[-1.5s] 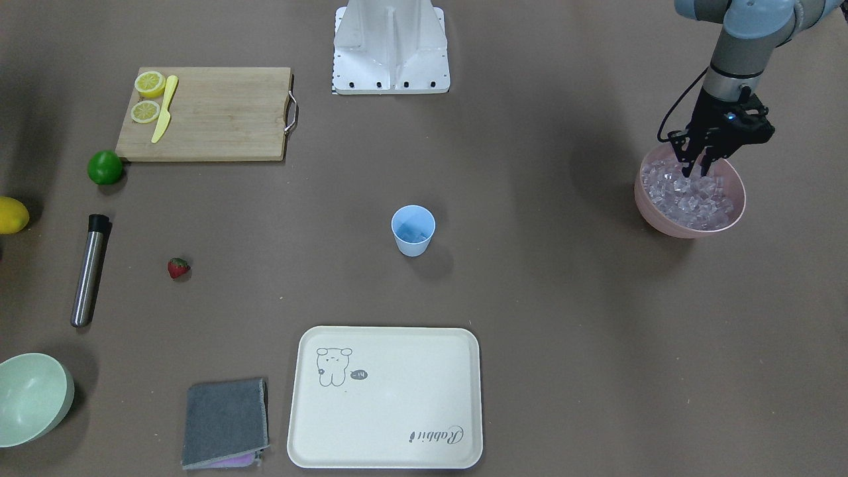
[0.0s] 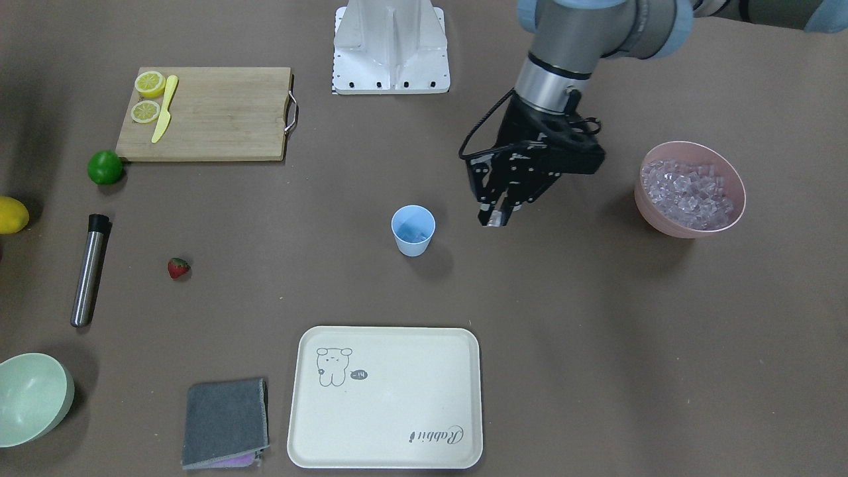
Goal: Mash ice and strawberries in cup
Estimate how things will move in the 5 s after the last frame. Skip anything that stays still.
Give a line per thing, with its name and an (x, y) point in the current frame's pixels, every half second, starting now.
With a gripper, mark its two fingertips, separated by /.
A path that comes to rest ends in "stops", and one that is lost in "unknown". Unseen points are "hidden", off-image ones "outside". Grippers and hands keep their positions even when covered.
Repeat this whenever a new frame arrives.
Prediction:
clear ice cube: (494, 219) (469, 223) (443, 226) (418, 230) stops
robot's left gripper: (484, 227)/(469, 227) (430, 243)/(416, 242) (420, 234)/(406, 232) (426, 234)/(412, 233) (442, 223)/(397, 218) (501, 208)/(448, 203) (625, 213)/(568, 208) (713, 209)/(654, 202) (728, 206)/(668, 199) stops
robot's right gripper: outside outside outside outside outside outside (36, 249)/outside (152, 271)/(99, 282) (189, 264)/(140, 274) (197, 263)/(148, 273) (199, 266)/(152, 274)

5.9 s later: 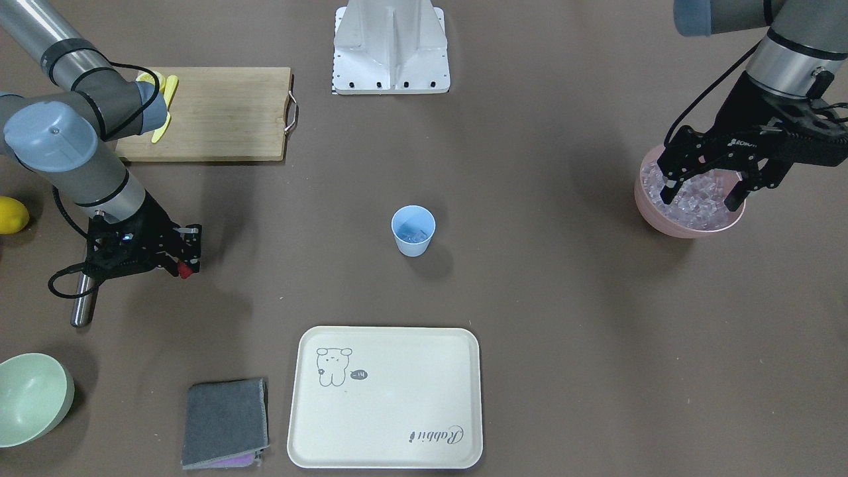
red strawberry: (184, 268) (294, 253) (349, 232) (392, 215) (410, 212) (413, 215) (414, 219) (413, 225) stops
robot's right gripper: (209, 270)/(192, 274) (303, 257)/(285, 262) (384, 225)/(367, 230) (404, 215)/(388, 221) (424, 214)/(408, 219) (428, 217)/(411, 223) (435, 214)/(395, 227) (328, 240)/(273, 246) (110, 252)/(46, 258) (72, 295)/(12, 303) (93, 301)/(37, 309)

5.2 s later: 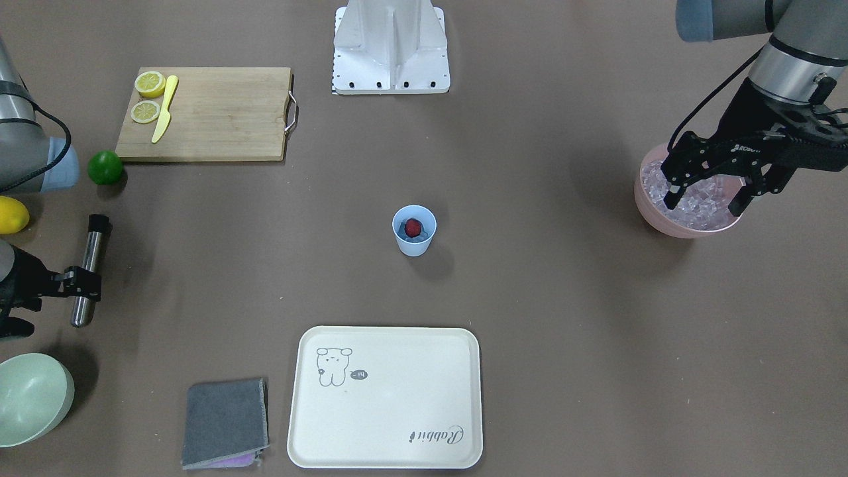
steel muddler with black tip: (90, 270) (90, 270) (90, 270) (89, 270) (88, 271) (87, 274) (85, 288) (163, 276) (246, 262) (319, 235) (391, 209)
robot's left gripper: (730, 213)/(671, 206) (729, 213)/(669, 206) (727, 215)/(667, 207) (724, 215)/(664, 207) (722, 215)/(663, 208) (728, 218)/(667, 211) (729, 218)/(668, 211) (740, 210)/(678, 203) (835, 195)/(777, 200) outside outside
robot's right gripper: (105, 296)/(51, 306) (108, 294)/(54, 303) (105, 294)/(53, 302) (102, 299)/(59, 306) (98, 303)/(76, 307) (100, 306)/(84, 310) (94, 325)/(75, 330) (140, 300)/(120, 307) (263, 261)/(245, 274) (382, 203)/(367, 217) (421, 192)/(405, 208)

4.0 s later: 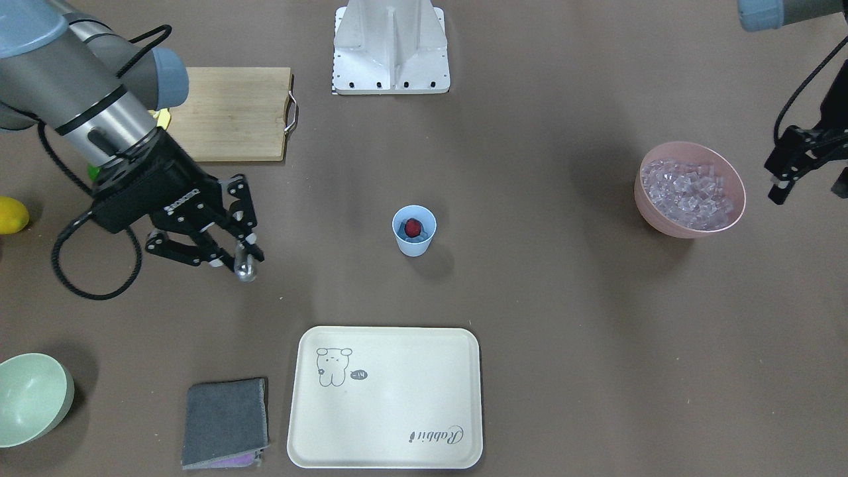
steel muddler with black tip: (245, 262) (317, 236) (390, 209) (407, 204) (410, 204) (414, 206) (418, 207) (429, 205) (444, 201) (447, 201) (436, 207)
robot's left gripper: (834, 195)/(775, 201) outside outside outside stops
robot's right gripper: (261, 262)/(243, 275) (381, 204)/(366, 218) (420, 192)/(405, 208) (426, 197)/(412, 213) (428, 198)/(415, 213) (432, 205)/(419, 219) (436, 203)/(424, 217) (438, 206)/(426, 219) (465, 194)/(453, 207) (470, 201)/(456, 216) (451, 213)/(437, 227)

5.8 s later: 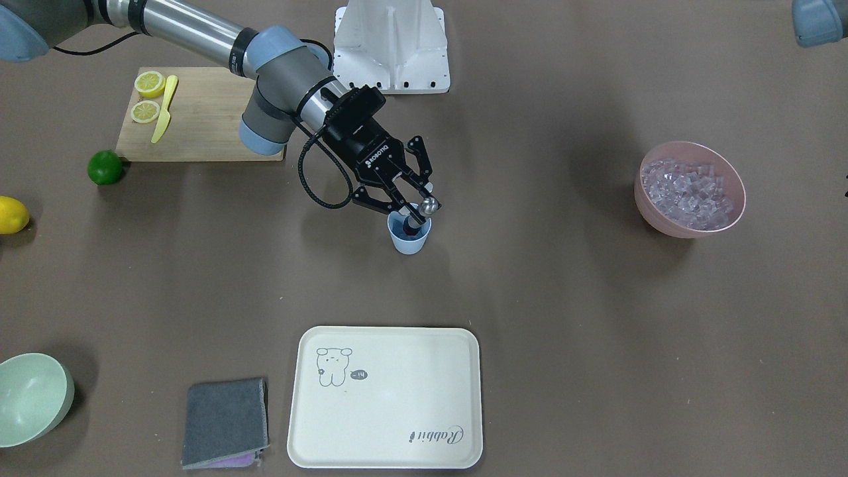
steel muddler with black tip: (420, 216) (420, 210) (420, 207) (421, 206) (421, 205) (346, 225) (219, 259) (92, 294) (37, 299) (37, 281) (68, 265)
robot's left gripper: outside outside outside outside outside outside outside/(842, 201) (829, 204)/(779, 208) (789, 217)/(738, 215) (769, 225)/(716, 221) (759, 241)/(705, 235)
robot's right gripper: (441, 212)/(428, 225) (442, 201)/(428, 215) (434, 207)/(420, 221) (435, 212)/(422, 225) (439, 207)/(426, 220) (431, 201)/(416, 216) (333, 262)/(310, 276) (79, 353)/(50, 360) (14, 331)/outside (37, 321)/(17, 320) (77, 301)/(58, 303)

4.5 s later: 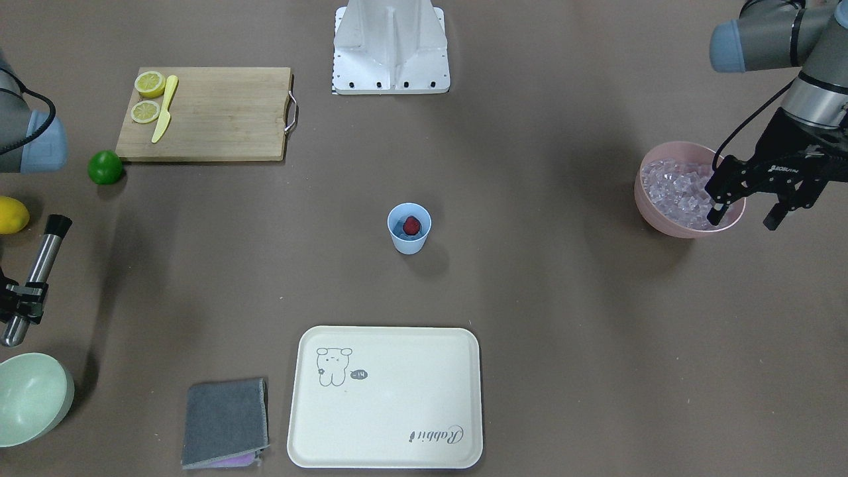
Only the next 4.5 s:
steel muddler with black tip: (37, 280) (71, 264) (86, 260) (99, 257) (109, 262) (113, 263) stops
robot's left gripper: (767, 226)/(714, 222) (758, 242)/(704, 236) (758, 262)/(702, 257) (757, 268)/(701, 262) (755, 268)/(698, 262) (754, 269)/(696, 260) (768, 263)/(708, 254) (796, 261)/(734, 255) outside/(808, 254) outside
robot's right gripper: (39, 320)/(19, 320) (81, 300)/(62, 301) (109, 290)/(92, 291) (109, 292)/(92, 292) (118, 294)/(77, 295) (90, 302)/(32, 303) outside outside outside outside

